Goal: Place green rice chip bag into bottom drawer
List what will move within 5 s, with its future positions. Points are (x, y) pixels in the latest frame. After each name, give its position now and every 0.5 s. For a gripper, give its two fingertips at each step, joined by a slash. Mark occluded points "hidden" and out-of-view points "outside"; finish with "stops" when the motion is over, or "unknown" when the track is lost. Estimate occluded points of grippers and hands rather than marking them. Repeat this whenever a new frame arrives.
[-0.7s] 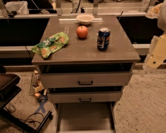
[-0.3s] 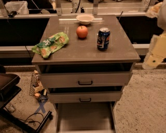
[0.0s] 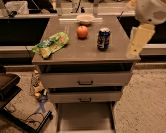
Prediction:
green rice chip bag: (51, 45) (51, 45) (51, 45) (51, 45) (51, 45) (51, 45) (51, 45) (51, 45) (50, 45) (50, 44) (56, 42)
robot gripper: (130, 57)/(125, 8) (105, 46)/(97, 3) (94, 43)/(82, 2) (86, 43)/(71, 5) (71, 44)/(54, 11) (61, 47)/(44, 21) (56, 50)/(44, 32) (53, 51)/(46, 41) (53, 50)/(47, 42) (52, 48)/(48, 42) (56, 45)/(52, 40)

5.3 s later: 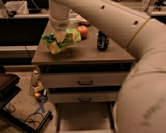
green rice chip bag: (61, 40) (76, 54) (87, 74) (91, 89) (95, 105) (96, 107) (97, 114) (98, 119) (97, 122) (95, 122) (94, 122)
robot gripper: (60, 43)/(57, 38) (73, 56)/(70, 50) (84, 75)/(82, 69) (89, 91)/(88, 84) (94, 106)/(94, 98) (94, 108)/(95, 101) (95, 113)/(96, 108) (96, 118)/(96, 113) (95, 121)/(95, 116) (93, 122)/(94, 117) (92, 122)/(93, 117)

